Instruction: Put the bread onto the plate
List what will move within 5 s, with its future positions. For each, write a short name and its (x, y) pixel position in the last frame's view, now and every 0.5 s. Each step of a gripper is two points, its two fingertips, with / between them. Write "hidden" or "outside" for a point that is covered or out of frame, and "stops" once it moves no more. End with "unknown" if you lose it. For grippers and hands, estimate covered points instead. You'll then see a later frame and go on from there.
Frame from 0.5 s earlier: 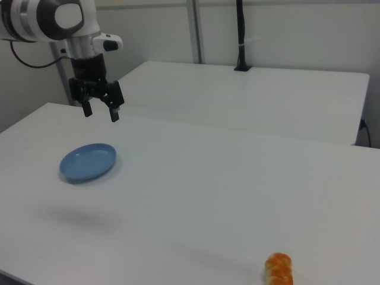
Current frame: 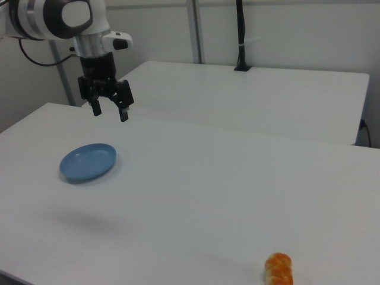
golden bread roll: (279, 275) (279, 275) (279, 275) (278, 273) (276, 269) (273, 264) (223, 219) (145, 154) (108, 151) (95, 153) (94, 156)
gripper: (124, 121)/(99, 116) (141, 123)/(114, 118) (228, 179)/(193, 174) (277, 241)/(239, 238) (300, 281)/(260, 280) (288, 284)/(272, 284) (238, 221)/(233, 221) (141, 155)/(138, 154) (94, 150)/(91, 149) (96, 162)/(92, 161) (93, 160)/(82, 157)

